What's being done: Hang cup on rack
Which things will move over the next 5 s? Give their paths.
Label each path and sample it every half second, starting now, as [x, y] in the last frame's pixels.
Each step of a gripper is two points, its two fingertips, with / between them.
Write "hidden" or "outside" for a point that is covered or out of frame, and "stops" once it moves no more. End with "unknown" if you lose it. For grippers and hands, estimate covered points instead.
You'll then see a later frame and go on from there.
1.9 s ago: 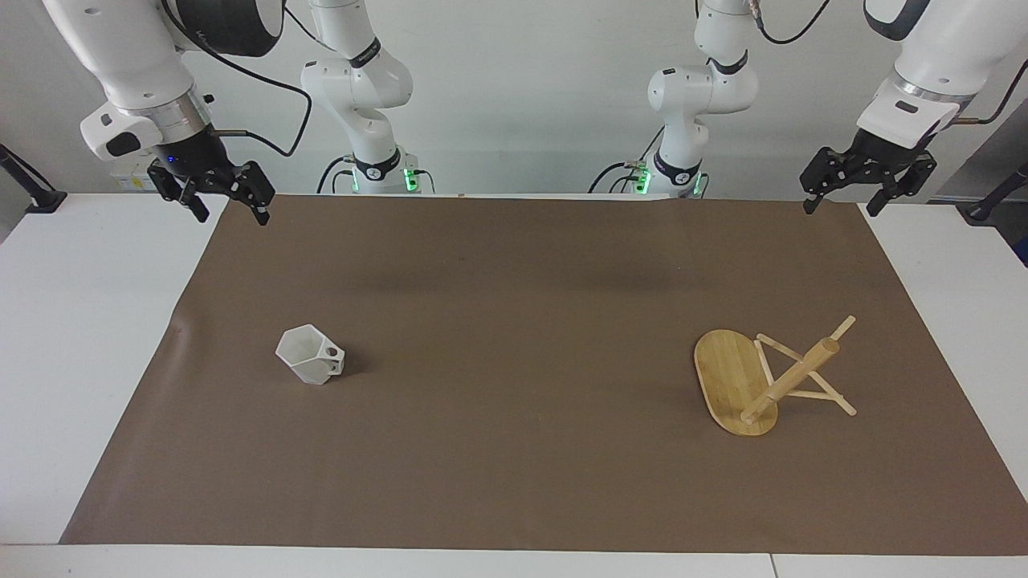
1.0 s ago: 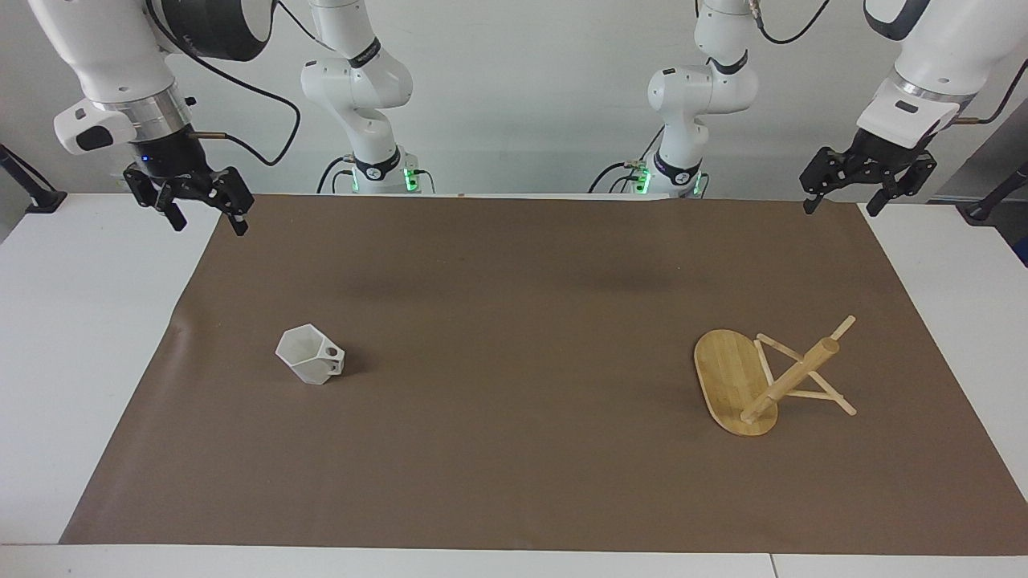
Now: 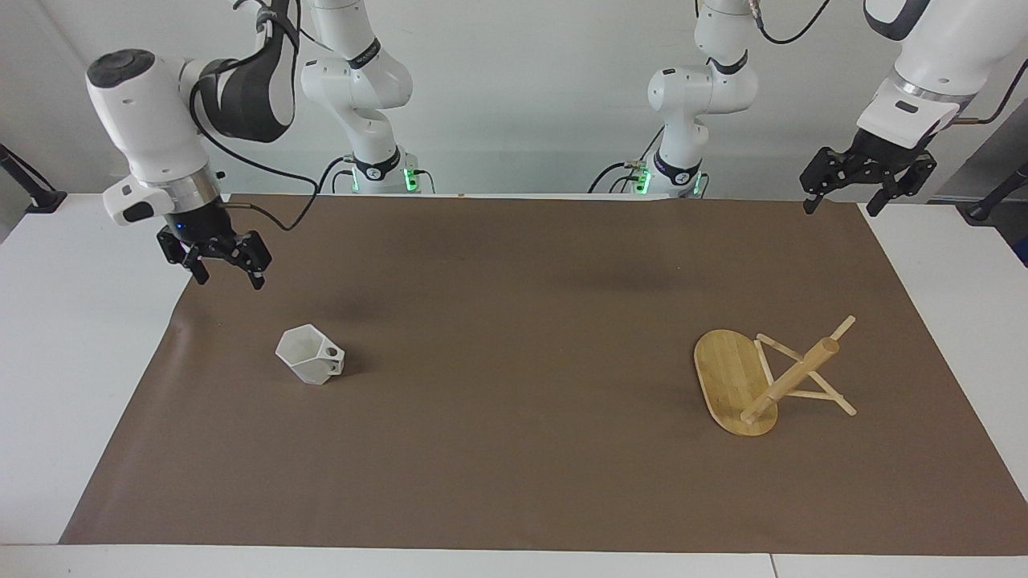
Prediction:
white hexagonal cup: [310, 353] [310, 353] [310, 353] [310, 353] [310, 353] [311, 355] [325, 355] [374, 322] [455, 272] [519, 257] [588, 258]
robot's right gripper: [207, 284]/[259, 288] [220, 338]/[271, 341] [241, 352]/[291, 353] [250, 355]/[298, 355] [261, 356]/[294, 357] [282, 358]/[286, 358] [297, 357]/[299, 358] [347, 328]/[350, 327] [426, 284]/[429, 282] [498, 270]/[501, 267] [553, 280]/[555, 278]

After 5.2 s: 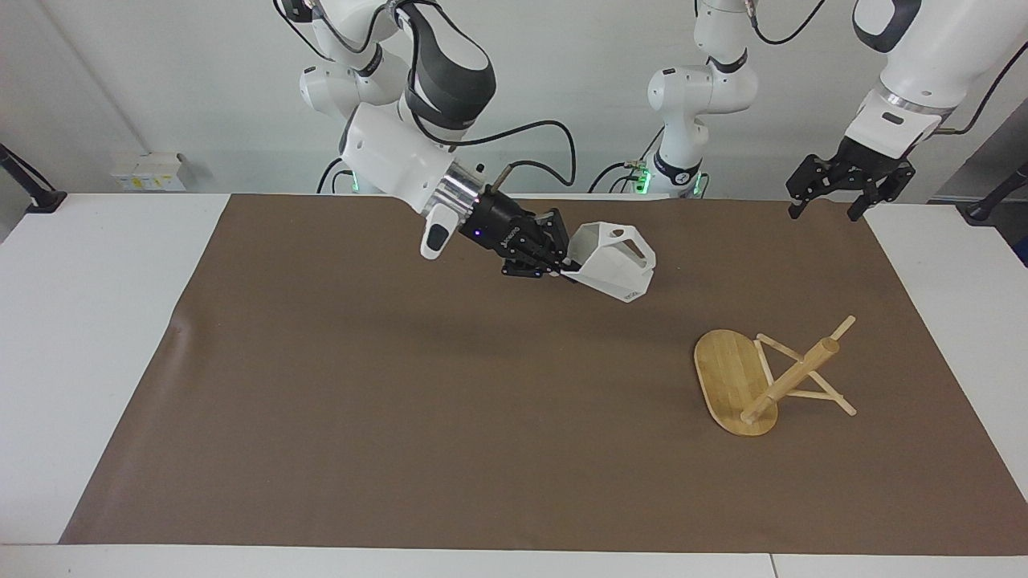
white hexagonal cup: [610, 260] [636, 247] [640, 246] [643, 245] [659, 233] [659, 232] [669, 226] stops
robot's left gripper: [797, 214]/[853, 215] [767, 218]/[823, 231] [764, 217]/[820, 246] [730, 223]/[774, 263] [725, 246]/[756, 288] [715, 238]/[738, 281] [696, 232]/[720, 277] [688, 226]/[710, 272] [693, 219]/[716, 265] [705, 221]/[729, 266] [692, 215]/[715, 261]
robot's right gripper: [579, 277]/[581, 275] [606, 264]/[609, 263] [609, 263]/[611, 261] [612, 260]/[615, 258] [628, 248]/[630, 247] [629, 248]/[631, 246] [639, 241]/[641, 239] stops

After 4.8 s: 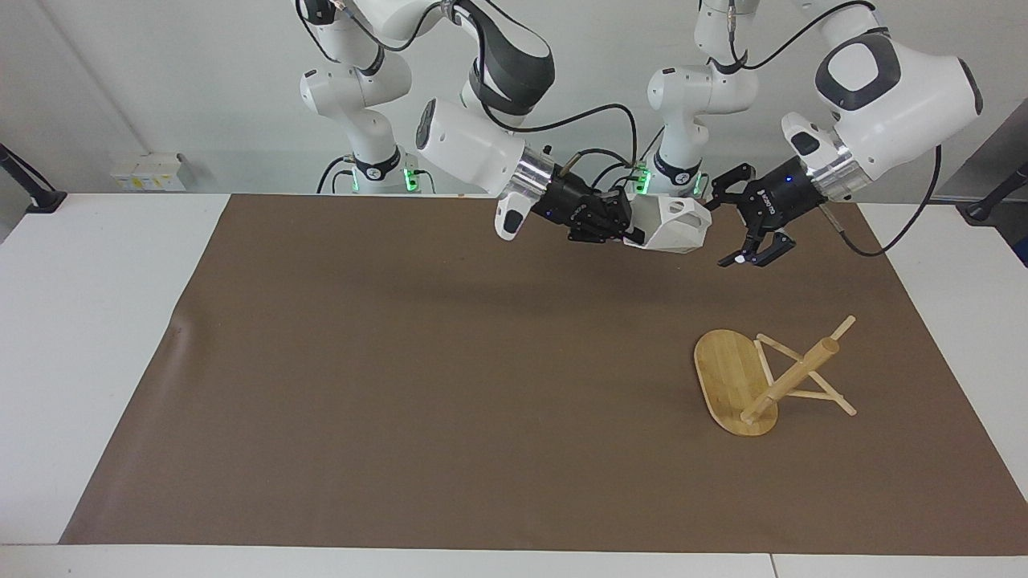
robot's left gripper: [700, 217]/[723, 263] [680, 211]/[702, 258] [671, 212]/[694, 259] [674, 221]/[698, 266] [676, 225]/[699, 269] [676, 227]/[699, 271] [677, 230]/[702, 273] [671, 229]/[696, 273] [670, 235]/[690, 270] stops

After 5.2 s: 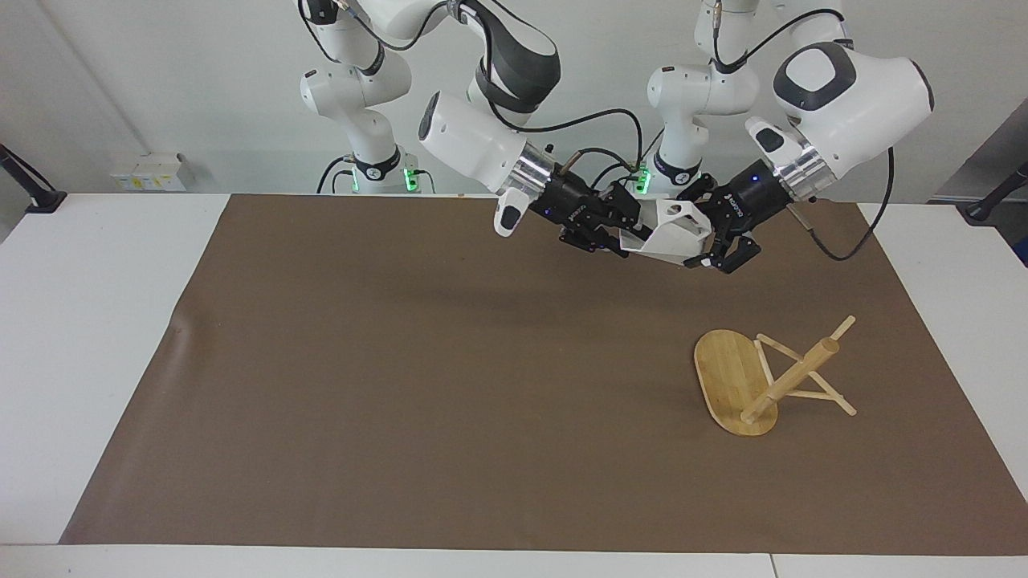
white hexagonal cup: [665, 230] [667, 231] [683, 246] [707, 280] [714, 312] [713, 333] [721, 346] [729, 351] [736, 354] [745, 358] [757, 360]
robot's left gripper: [666, 235]/[685, 268] [668, 235]/[687, 269] [680, 242]/[702, 275] [705, 283]/[737, 311] [712, 306]/[750, 329] [702, 327]/[742, 347] [708, 338]/[748, 356] [713, 341]/[753, 357] [717, 342]/[758, 358] [718, 345]/[757, 360] [731, 348]/[770, 360]
robot's right gripper: [631, 252]/[651, 238] [617, 254]/[654, 229] [584, 277]/[627, 248] [499, 318]/[549, 288] [389, 321]/[439, 288] [289, 311]/[341, 283] [229, 276]/[285, 258] [219, 224]/[275, 223] [216, 212]/[270, 214] [207, 210]/[261, 217] [246, 213]/[303, 216]

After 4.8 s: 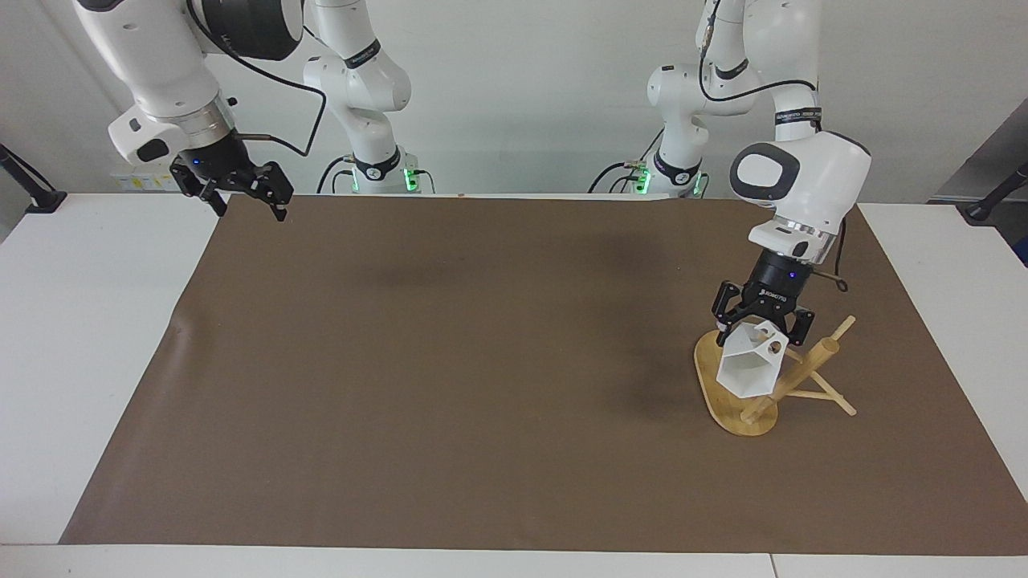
white hexagonal cup: [752, 360] [766, 361] [759, 360] [757, 357] [765, 375] stops
robot's left gripper: [724, 347]/[763, 360] [735, 348]/[774, 360] [725, 348]/[760, 357] [718, 343]/[749, 351] [724, 341]/[758, 349] [748, 321]/[797, 334] [797, 260]/[857, 271] [803, 220]/[865, 230] [797, 222]/[859, 233] [794, 218]/[856, 229] [790, 219]/[849, 221]
robot's right gripper: [226, 212]/[281, 217] [245, 219]/[302, 221] [235, 226]/[293, 228] stops

